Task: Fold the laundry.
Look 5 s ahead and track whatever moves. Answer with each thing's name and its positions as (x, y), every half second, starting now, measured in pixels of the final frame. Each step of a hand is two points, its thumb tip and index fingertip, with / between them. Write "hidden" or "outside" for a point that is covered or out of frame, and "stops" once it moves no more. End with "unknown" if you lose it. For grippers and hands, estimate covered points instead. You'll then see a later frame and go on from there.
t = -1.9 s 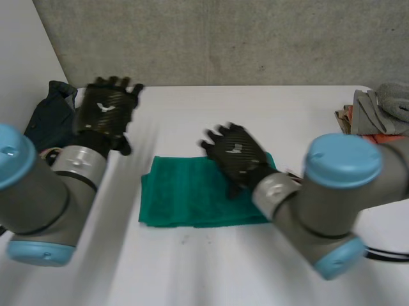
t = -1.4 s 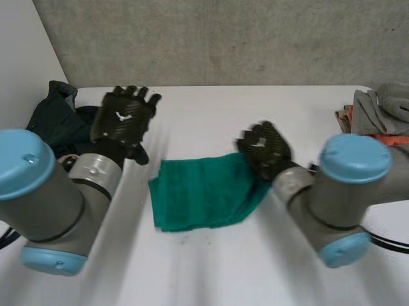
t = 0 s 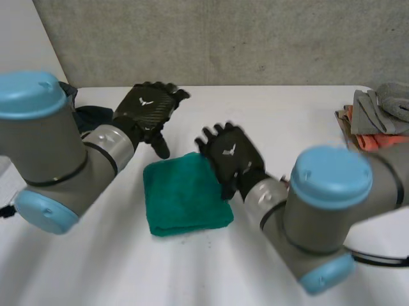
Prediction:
green towel: (187, 194) (220, 166) (252, 137) (320, 98) (391, 78) (389, 94) stops
dark navy shorts: (68, 131) (68, 131) (68, 131) (68, 131) (68, 131) (68, 131) (68, 131) (69, 130) (135, 144) (230, 169) (224, 176)
left robot hand: (166, 156)/(188, 96) (171, 161)/(200, 99) (177, 165)/(212, 102) (181, 168)/(221, 105) (183, 170)/(223, 106) (183, 162)/(224, 93) (136, 135)/(162, 73) (71, 114)/(75, 83) (154, 149)/(174, 115) (231, 183)/(264, 134) (155, 150)/(165, 120)
right robot hand: (226, 197)/(197, 140) (249, 165)/(227, 121) (272, 134)/(258, 101) (286, 115)/(276, 89) outside outside outside (302, 196)/(279, 139) (326, 192)/(310, 137) (342, 191)/(332, 135) (314, 214)/(294, 163)

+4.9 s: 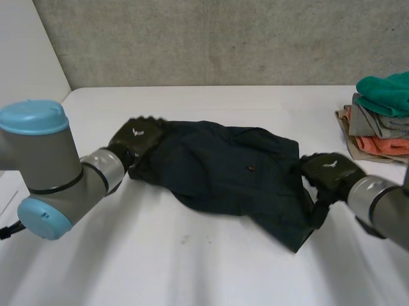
dark navy shorts: (227, 175) (214, 181) (201, 187) (202, 195) (205, 200) (210, 188) (203, 164) (180, 150) (190, 139) (199, 129) (208, 126)
left robot hand: (155, 155)/(166, 125) (152, 128)/(162, 99) (149, 101)/(158, 74) (135, 158)/(151, 121) (138, 231)/(157, 189) (143, 219)/(157, 178) (119, 105)/(129, 68) (112, 48)/(122, 23) (103, 41)/(113, 17) (95, 33)/(105, 10) (100, 24)/(110, 5)
right robot hand: (316, 223)/(294, 169) (310, 180)/(292, 140) (304, 136)/(290, 111) (301, 171)/(280, 141) (297, 202)/(271, 168) (301, 170)/(284, 144) (311, 117)/(300, 92) (307, 98)/(295, 68) (311, 83)/(298, 55) (316, 69)/(301, 43) (321, 63)/(307, 37)

